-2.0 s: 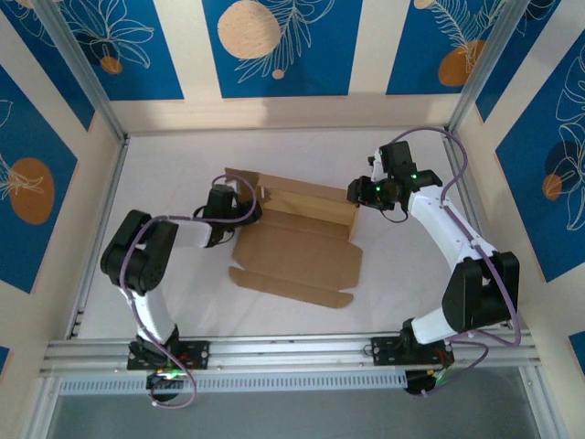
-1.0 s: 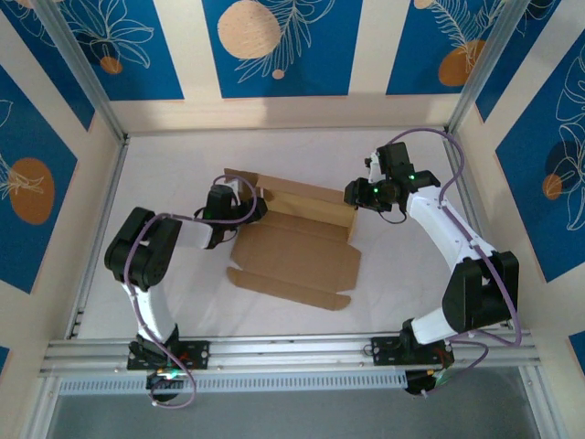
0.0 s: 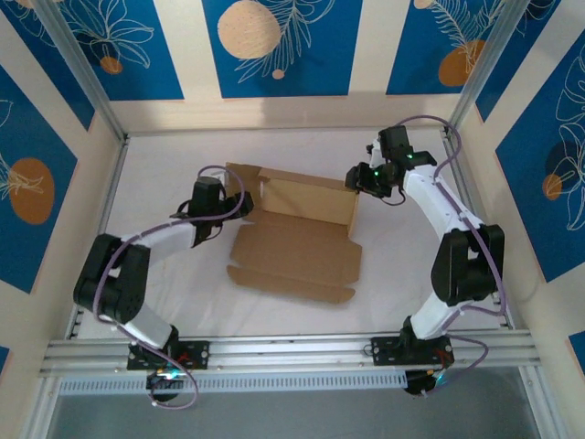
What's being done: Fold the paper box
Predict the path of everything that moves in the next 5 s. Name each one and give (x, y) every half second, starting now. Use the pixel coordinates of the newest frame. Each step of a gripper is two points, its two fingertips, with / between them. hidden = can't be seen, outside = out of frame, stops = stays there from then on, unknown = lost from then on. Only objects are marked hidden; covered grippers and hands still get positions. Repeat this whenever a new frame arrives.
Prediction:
robot's left gripper: (230, 203)/(248, 199) (241, 212)/(258, 205) (248, 210)/(262, 202) (257, 212)/(268, 204) (261, 214)/(274, 208) (261, 216)/(277, 211) (233, 194)/(253, 194) (207, 170)/(230, 166) (227, 179)/(244, 172) (242, 192)/(253, 182) (245, 189)/(256, 189)
robot's right gripper: (348, 185)/(361, 189) (348, 184)/(361, 188) (347, 186)/(360, 190) (344, 191)/(357, 195) (342, 192)/(355, 195) (342, 192)/(356, 195) (343, 193)/(357, 195) (340, 194)/(353, 196) stops

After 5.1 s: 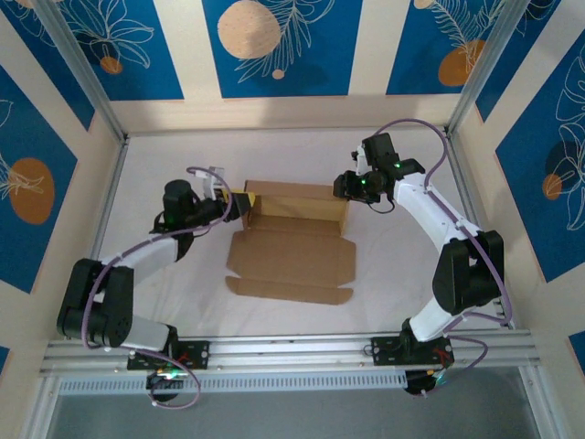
brown cardboard box: (292, 241) (286, 239) (286, 239) (284, 238) (282, 237) (280, 238) (280, 241) (282, 244) stops
robot's left gripper: (244, 192)/(255, 195) (210, 174)/(231, 179) (196, 175)/(220, 186) (208, 169)/(225, 180) (220, 181)/(224, 184) (223, 184)/(223, 184) (227, 195)/(227, 195) (235, 205)/(247, 206) (219, 191)/(242, 202) (167, 176)/(187, 179) (195, 188)/(209, 192)
robot's right gripper: (336, 192)/(350, 195) (335, 192)/(349, 194) (334, 193)/(348, 195) (333, 193)/(346, 195) (331, 192)/(345, 195) (327, 193)/(340, 196) stops

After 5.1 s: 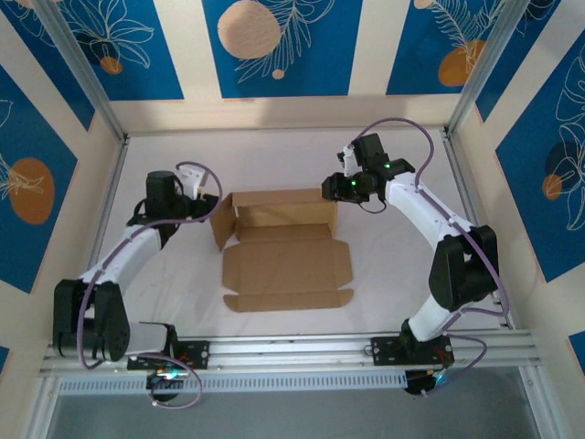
brown cardboard box: (283, 248) (295, 257) (296, 257) (304, 257) (311, 257) (313, 257) (312, 255) (309, 252) (304, 250) (301, 250) (296, 250)
robot's left gripper: (202, 192)/(217, 197) (212, 210)/(228, 219) (209, 220)/(227, 229) (213, 223)/(231, 233) (231, 228)/(246, 244) (245, 232)/(261, 252) (251, 222)/(270, 242) (252, 214)/(268, 228) (250, 207)/(266, 218) (249, 206)/(262, 213) (249, 206)/(255, 209)
robot's right gripper: (325, 194)/(337, 195) (324, 194)/(337, 196) (326, 196)/(338, 197) (340, 196)/(352, 200) (343, 195)/(355, 199) (343, 195)/(355, 199) (343, 195)/(355, 200) (344, 195)/(356, 200) (342, 199)/(353, 205) (340, 200)/(351, 207) (341, 203)/(351, 211)

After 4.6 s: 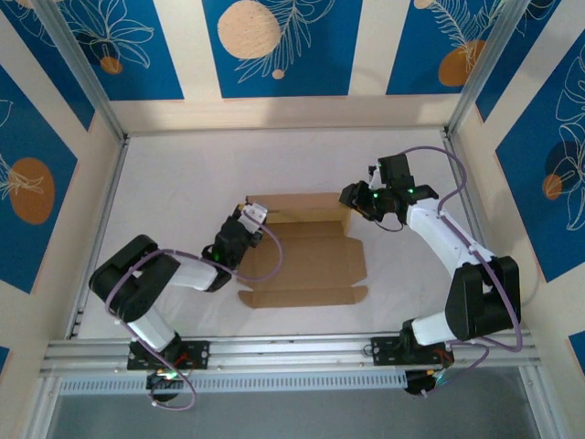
brown cardboard box: (301, 250) (294, 251) stops
robot's left gripper: (249, 207)/(260, 213) (249, 204)/(254, 206) (247, 201)/(251, 202) (246, 205)/(270, 213) (246, 206)/(274, 220) (240, 213)/(269, 227) (236, 209)/(266, 224) (215, 192)/(243, 194) (230, 209)/(249, 207) (234, 211)/(249, 206) (230, 223)/(247, 210)

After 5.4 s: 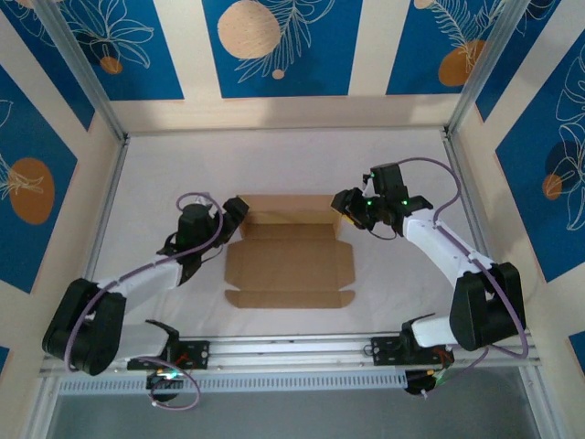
brown cardboard box: (290, 252) (286, 247) (286, 247) (286, 249) (286, 242) (293, 212) (299, 182) (291, 182) (284, 182) (284, 185) (290, 190)
robot's left gripper: (238, 220)/(248, 205) (240, 213)/(245, 200) (235, 216)/(244, 200) (216, 203)/(239, 192) (191, 204)/(221, 197) (193, 204)/(223, 197) (196, 197)/(227, 189) (196, 176)/(229, 170) (187, 177)/(221, 171) stops
robot's right gripper: (332, 206)/(342, 215) (328, 206)/(336, 215) (327, 203)/(338, 214) (330, 182)/(351, 184) (288, 222)/(298, 198) (307, 161)/(322, 151) (334, 181)/(348, 186) (297, 232)/(311, 243) (327, 167)/(344, 175) (320, 175)/(336, 178) (317, 212)/(330, 213)

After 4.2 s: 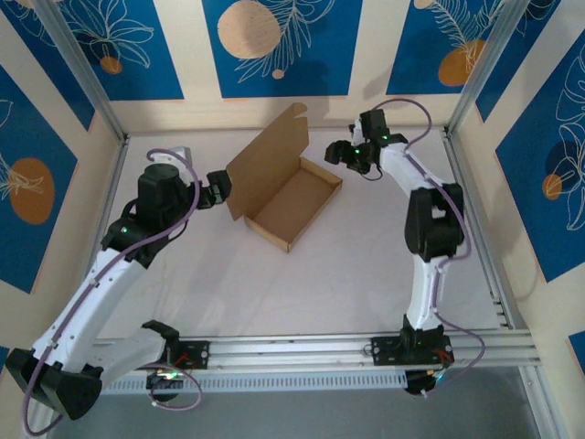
brown cardboard box: (281, 182) (286, 187) (292, 192) (298, 198) (301, 198) (299, 198) (297, 199) (297, 200) (296, 202) (293, 205) (290, 208)
robot's left gripper: (188, 180)/(222, 174) (192, 180)/(225, 174) (189, 179)/(223, 174) (198, 189)/(233, 189) (208, 172)/(239, 175) (226, 147)/(250, 156) (233, 140)/(251, 152) (243, 154)/(249, 159) (244, 167)/(244, 167) (241, 169)/(241, 169) (239, 176)/(239, 176)
robot's right gripper: (327, 159)/(346, 165) (314, 181)/(329, 184) (321, 229)/(333, 230) (330, 229)/(348, 232) (358, 194)/(379, 197) (350, 194)/(363, 189) (353, 177)/(361, 173) (349, 174)/(357, 170) (345, 185)/(355, 180) (346, 183)/(351, 181) (336, 190)/(340, 189)

